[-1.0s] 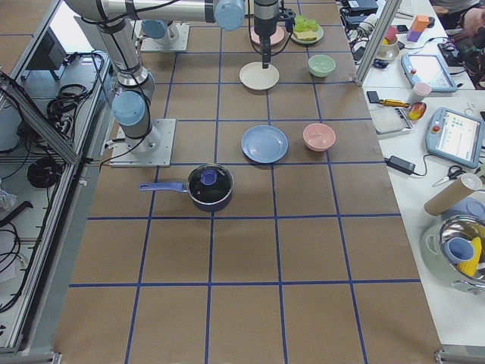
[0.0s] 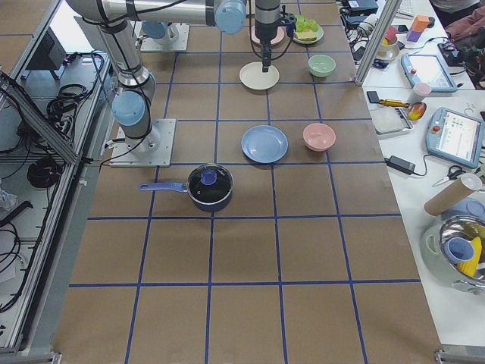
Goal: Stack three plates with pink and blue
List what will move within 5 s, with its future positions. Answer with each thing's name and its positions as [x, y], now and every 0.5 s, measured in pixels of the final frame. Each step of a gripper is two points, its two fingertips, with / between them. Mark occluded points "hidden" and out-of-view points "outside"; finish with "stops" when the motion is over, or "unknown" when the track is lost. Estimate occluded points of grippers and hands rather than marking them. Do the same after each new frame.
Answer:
pink plate: [267, 34] [267, 34] [267, 34] [267, 34] [267, 34] [267, 35] [267, 36] [265, 45] [262, 59] [260, 68] [259, 73]
blue plate: [264, 144] [264, 144] [264, 144] [264, 144] [265, 144] [266, 142] [268, 141] [270, 139] [272, 137] [272, 136] [272, 129]
left gripper: [265, 72]/[265, 69] [265, 108]/[266, 103] [265, 144]/[267, 137] [265, 171]/[268, 162] [266, 167]/[268, 160] [269, 165]/[271, 159] [272, 162]/[273, 158] [274, 160]/[275, 157] [277, 158]/[277, 155] [277, 156]/[278, 153] [276, 148]/[277, 145]
right gripper: outside outside outside [267, 37]/[267, 32] [267, 45]/[267, 41] [268, 45]/[268, 42] [269, 46]/[269, 43] [269, 55]/[269, 52] [268, 69]/[268, 66] [266, 77]/[267, 74] [265, 71]/[267, 67]

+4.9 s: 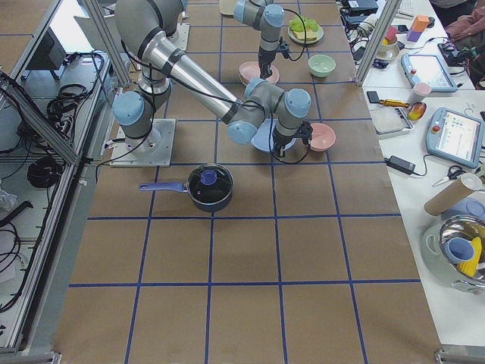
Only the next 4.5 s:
blue plate: [273, 136] [269, 110] [264, 88] [258, 73] [256, 69] [258, 72] stops
left gripper: [277, 155]/[278, 152] [272, 128]/[273, 125] [266, 103]/[267, 100] [259, 86]/[259, 83] [260, 82]/[260, 78] [265, 83]/[266, 79] [271, 85]/[272, 80] [284, 84]/[286, 78] [281, 72]/[282, 67] [278, 60]/[279, 55]
right gripper: [264, 80]/[265, 77] [269, 46]/[270, 42] [272, 23]/[274, 18] outside outside outside outside outside outside outside

